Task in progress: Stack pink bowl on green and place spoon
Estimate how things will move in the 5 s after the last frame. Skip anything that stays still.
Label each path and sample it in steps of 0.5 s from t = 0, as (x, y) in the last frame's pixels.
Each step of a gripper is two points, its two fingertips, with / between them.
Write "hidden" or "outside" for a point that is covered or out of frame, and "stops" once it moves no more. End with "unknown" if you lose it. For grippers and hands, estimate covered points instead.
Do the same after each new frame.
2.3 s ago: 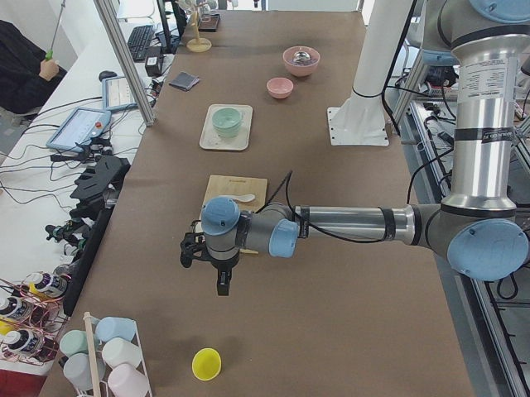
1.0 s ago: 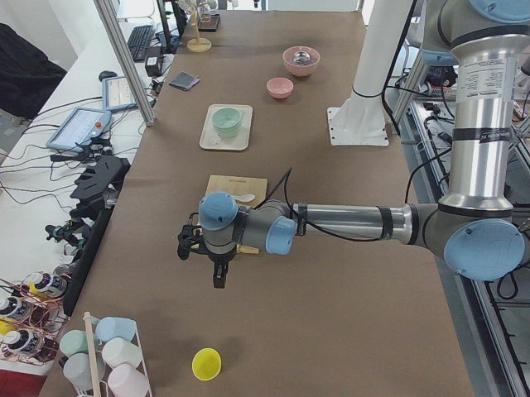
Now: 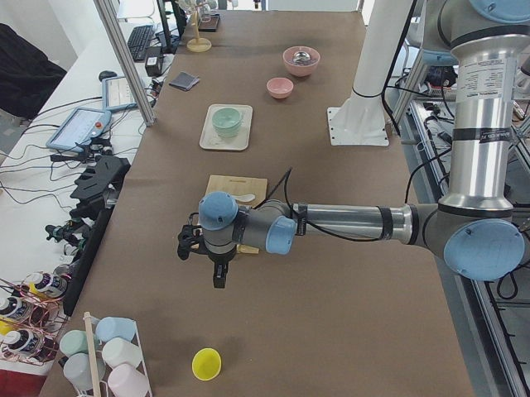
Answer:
robot's left gripper: (222, 282)/(226, 253) (222, 282)/(226, 253) (225, 284)/(229, 255) (224, 282)/(228, 253) (224, 282)/(228, 253) (208, 245)/(217, 219) (203, 220)/(213, 197) (206, 213)/(216, 191) (202, 213)/(210, 191) (201, 209)/(209, 187) (199, 204)/(207, 183)
robot's right gripper: (257, 9)/(259, 3) (256, 9)/(258, 3) (254, 7)/(255, 1) (253, 10)/(255, 4) (254, 14)/(256, 8) (251, 17)/(251, 11) (245, 27)/(243, 21) (251, 50)/(245, 46) (266, 75)/(259, 71) (272, 82)/(266, 79) (271, 83)/(269, 82)

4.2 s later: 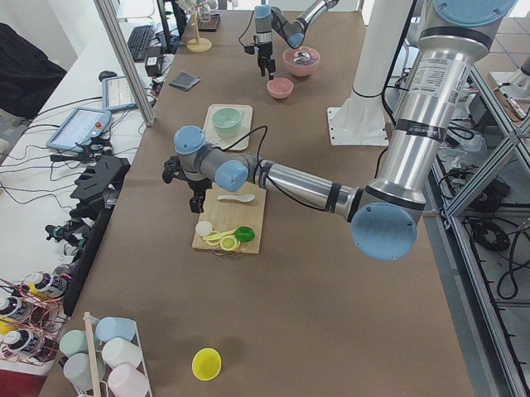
small pink bowl: (280, 88) (277, 87) (274, 86) (266, 82) (255, 76) (249, 71) (242, 67) stops
robot's left gripper: (201, 211)/(209, 189) (200, 206)/(208, 185) (198, 202)/(205, 181) (200, 190)/(206, 169) (208, 192)/(213, 174) (215, 203)/(220, 186) (220, 202)/(224, 188) (226, 202)/(228, 190) (228, 203)/(230, 192) stops
robot's right gripper: (270, 79)/(263, 76) (272, 84)/(268, 81) (270, 82)/(270, 81) (261, 76)/(261, 76) (253, 70)/(253, 69) (244, 63)/(244, 63) (241, 61)/(241, 61) stops

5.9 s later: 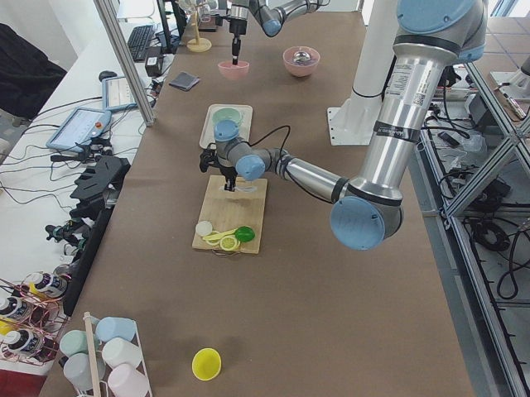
small pink bowl: (234, 70) (231, 85) (227, 100) (226, 109) (225, 111) stops
white spoon: (240, 189) (239, 187) (237, 185) (237, 184) (237, 186) (237, 187) (234, 178) (229, 164) (219, 127) (221, 112) (223, 106)
robot's left gripper: (232, 190)/(233, 187) (230, 186)/(231, 182) (229, 186)/(230, 182) (229, 186)/(230, 183) (229, 188)/(230, 184) (229, 189)/(230, 185) (228, 188)/(229, 184) (220, 161)/(220, 158) (212, 124)/(212, 121) (211, 113)/(212, 110) (217, 107)/(217, 104)
robot's right gripper: (234, 63)/(234, 63) (226, 80)/(226, 80) (224, 94)/(224, 94) (228, 102)/(228, 102) (226, 103)/(227, 103) (226, 103)/(227, 103) (225, 103)/(228, 100) (223, 92)/(227, 89) (228, 74)/(231, 71) (227, 62)/(230, 60) (227, 59)/(230, 57)

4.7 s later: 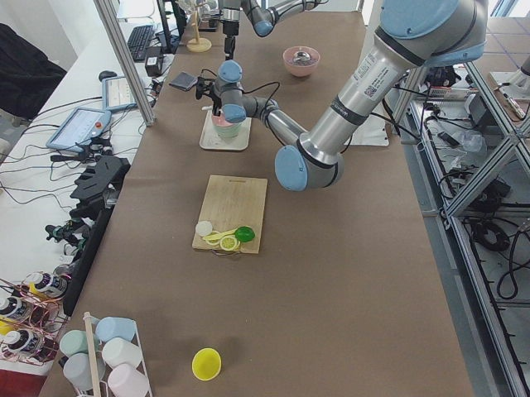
white spoon: (222, 109) (223, 104) (220, 114) (218, 120) stops
robot's left gripper: (214, 111)/(215, 108) (216, 105)/(217, 102) (212, 104)/(213, 98) (212, 112)/(214, 98) (204, 146)/(209, 127) (194, 185)/(205, 168) (200, 235)/(212, 212) (199, 276)/(213, 251) (203, 287)/(215, 260) (204, 289)/(216, 262) (213, 280)/(223, 252)
robot's right gripper: (227, 60)/(230, 58) (227, 60)/(230, 57) (227, 59)/(231, 57) (225, 54)/(229, 52) (221, 37)/(224, 33) (236, 19)/(234, 9) (250, 11)/(249, 3) (259, 11)/(259, 3) (263, 9)/(264, 2) stops

